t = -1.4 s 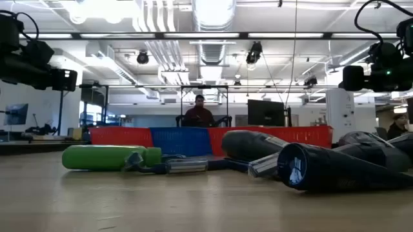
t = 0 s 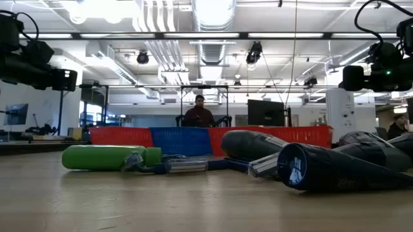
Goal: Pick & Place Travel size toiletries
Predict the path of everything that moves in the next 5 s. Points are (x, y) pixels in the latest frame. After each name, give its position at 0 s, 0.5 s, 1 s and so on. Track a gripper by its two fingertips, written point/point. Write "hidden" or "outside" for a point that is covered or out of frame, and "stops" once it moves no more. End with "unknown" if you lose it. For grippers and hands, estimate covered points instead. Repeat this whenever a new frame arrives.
robot's right gripper: (339, 87)/(360, 88) (339, 87)/(360, 88) (339, 79)/(349, 101) (322, 18)/(316, 47) (294, 62)/(315, 86) (317, 69)/(345, 95) outside outside outside outside outside

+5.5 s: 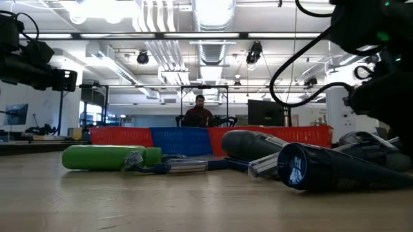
gray shampoo bottle: (409, 148) (408, 148) (401, 146) (385, 128) (352, 92) (316, 107) (303, 128) hidden hidden hidden hidden
robot's right gripper: outside (410, 171)/outside outside (400, 136)/outside (332, 101)/(354, 109) (295, 114)/(313, 122) (285, 136)/(305, 143) (285, 135)/(311, 145) (295, 109)/(332, 119) (317, 133)/(371, 136) (331, 154)/(383, 157)

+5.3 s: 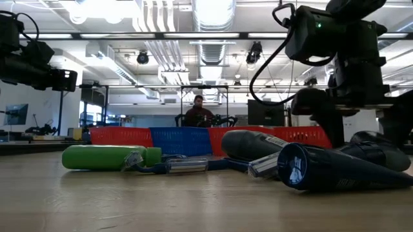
gray shampoo bottle: (379, 151) (357, 133) (334, 115) (318, 110) (314, 117) hidden hidden hidden hidden hidden hidden
gray shampoo bottle: hidden hidden hidden hidden hidden hidden hidden hidden hidden (280, 144) (291, 137)
robot's right gripper: (342, 163)/(390, 166) (332, 133)/(362, 138) (311, 99)/(331, 104) (307, 114)/(326, 117) (300, 127)/(326, 131) (280, 99)/(309, 110) (256, 109)/(276, 120) (250, 124)/(273, 131) (253, 155)/(274, 158) (261, 152)/(274, 155) (289, 98)/(310, 100)

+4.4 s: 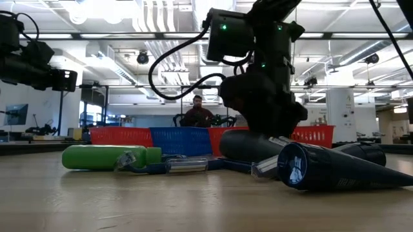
gray shampoo bottle: (277, 146) (288, 138) (299, 131) (306, 127) hidden hidden hidden hidden hidden hidden hidden
robot's left gripper: (64, 84)/(69, 85) (64, 84)/(69, 85) (64, 84)/(69, 85) (63, 83)/(68, 85) (66, 85)/(69, 81) (114, 65)/(116, 60) (148, 63)/(149, 55) (132, 95)/(139, 90) (114, 121)/(124, 116) (114, 155)/(148, 143) (109, 166)/(142, 159)
robot's right gripper: (262, 158)/(274, 159) (287, 101)/(307, 102) (293, 110)/(313, 114) (291, 121)/(316, 126) (281, 110)/(307, 115) (279, 106)/(300, 111) (278, 104)/(296, 109) (295, 101)/(314, 105) (307, 81)/(329, 85) (305, 81)/(326, 85) (305, 81)/(326, 86)

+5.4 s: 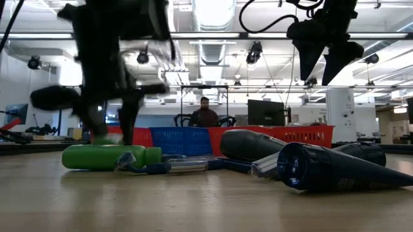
small green bottle: (112, 142) (130, 97) (121, 119) hidden hidden hidden hidden hidden hidden hidden hidden
small green bottle: (111, 158) (111, 158) (111, 158) (111, 158) (111, 158) (111, 158) (113, 148) (117, 123) (125, 104) (123, 121) hidden
robot's left gripper: (114, 149)/(129, 147) (131, 100)/(138, 101) (122, 122)/(129, 124) (139, 97)/(149, 93) (109, 87)/(92, 73) (117, 134)/(107, 135) (104, 166)/(89, 171) (103, 146)/(99, 144) (118, 99)/(125, 98) (116, 126)/(123, 127) (122, 114)/(133, 112)

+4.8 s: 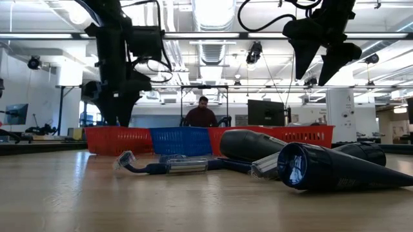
small green bottle: hidden hidden hidden hidden hidden hidden (117, 87) (121, 105) (125, 124) hidden hidden
robot's left gripper: (115, 127)/(125, 128) (121, 86)/(130, 79) (3, 88)/(46, 77) outside outside outside/(4, 169) (91, 96)/(103, 95) (127, 112)/(133, 113) (125, 127)/(132, 128) (149, 87)/(155, 83) (150, 78)/(157, 71)
robot's right gripper: (298, 80)/(320, 86) (299, 81)/(321, 87) (303, 88)/(324, 93) (305, 89)/(325, 94) (305, 89)/(324, 94) (303, 89)/(321, 94) (304, 89)/(322, 94) (300, 87)/(321, 94) (300, 87)/(321, 94) (300, 88)/(322, 95) (308, 84)/(326, 95)

